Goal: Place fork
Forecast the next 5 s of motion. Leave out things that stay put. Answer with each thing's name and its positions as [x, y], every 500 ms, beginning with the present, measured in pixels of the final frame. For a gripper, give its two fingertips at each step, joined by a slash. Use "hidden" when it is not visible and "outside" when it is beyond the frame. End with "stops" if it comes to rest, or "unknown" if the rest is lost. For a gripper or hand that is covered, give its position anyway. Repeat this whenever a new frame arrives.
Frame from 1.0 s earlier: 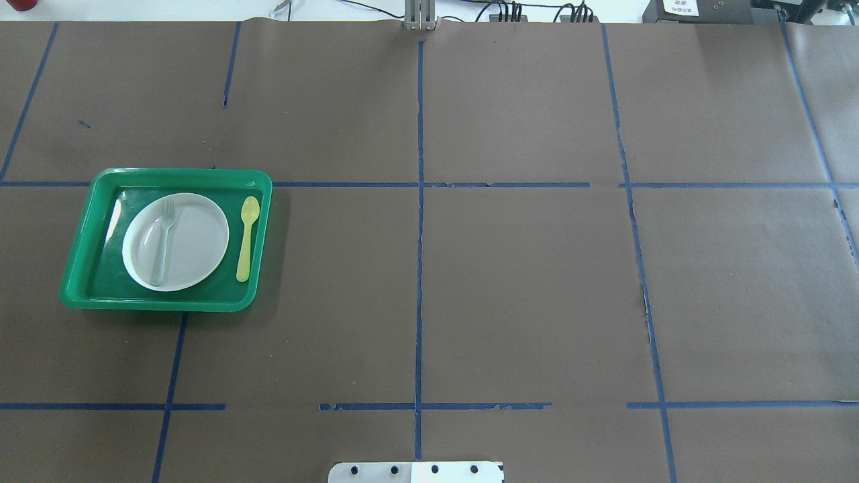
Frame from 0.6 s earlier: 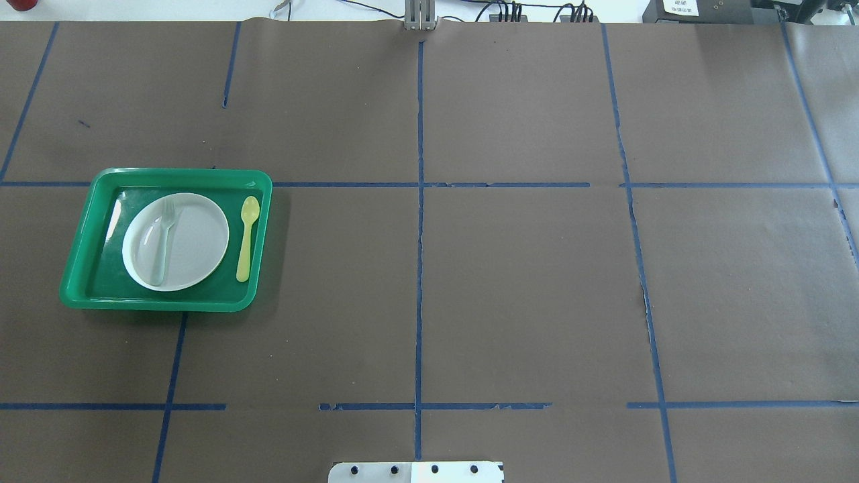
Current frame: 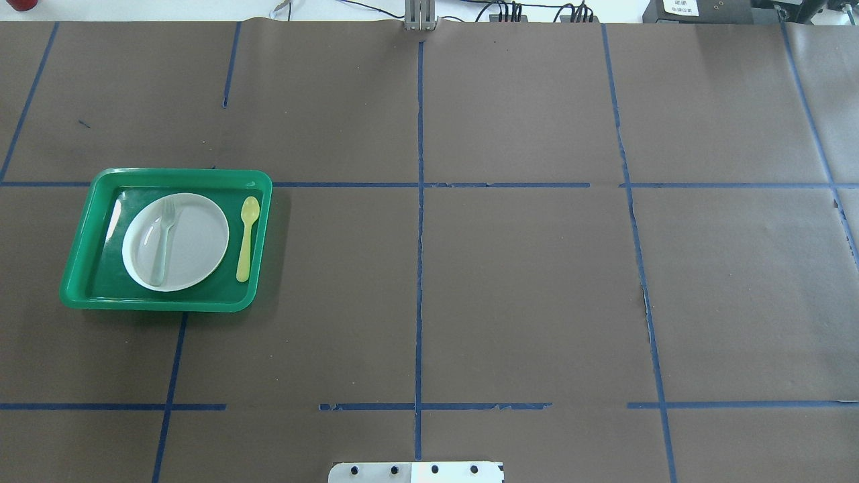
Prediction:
pale green plastic fork: [164, 241] [164, 241] [164, 241] [164, 241] [164, 241] [164, 241] [163, 241] [157, 242] [127, 239] [107, 232] [107, 229]
robot's left gripper: outside outside/[47, 181] [119, 205]/[161, 210] [140, 220]/[179, 223] [142, 228]/[177, 230] [147, 236]/[177, 238] [160, 238]/[167, 239] [159, 239]/[166, 239] [124, 234]/[131, 235] [90, 230]/[98, 231] [102, 225]/[109, 225]

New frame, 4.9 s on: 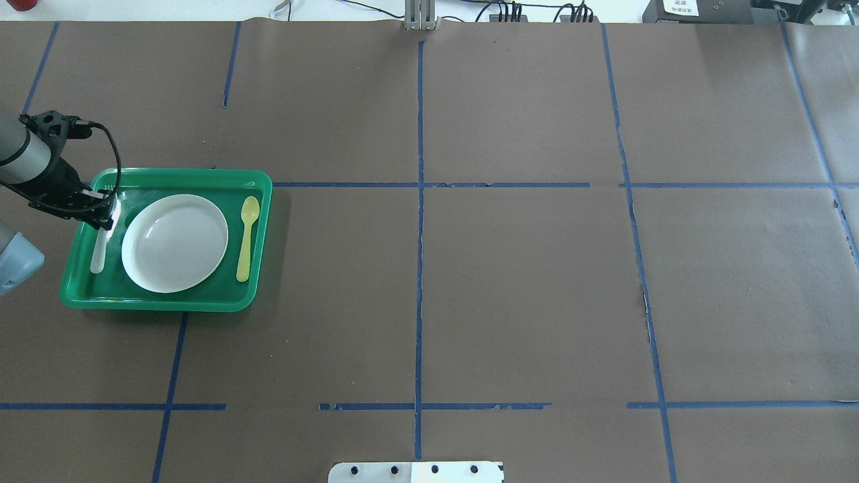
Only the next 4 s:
robot's left gripper: [100, 225]/[107, 225] [107, 230]/[114, 230] [90, 224]/[124, 226] [30, 181]/[72, 186] outside outside outside stops

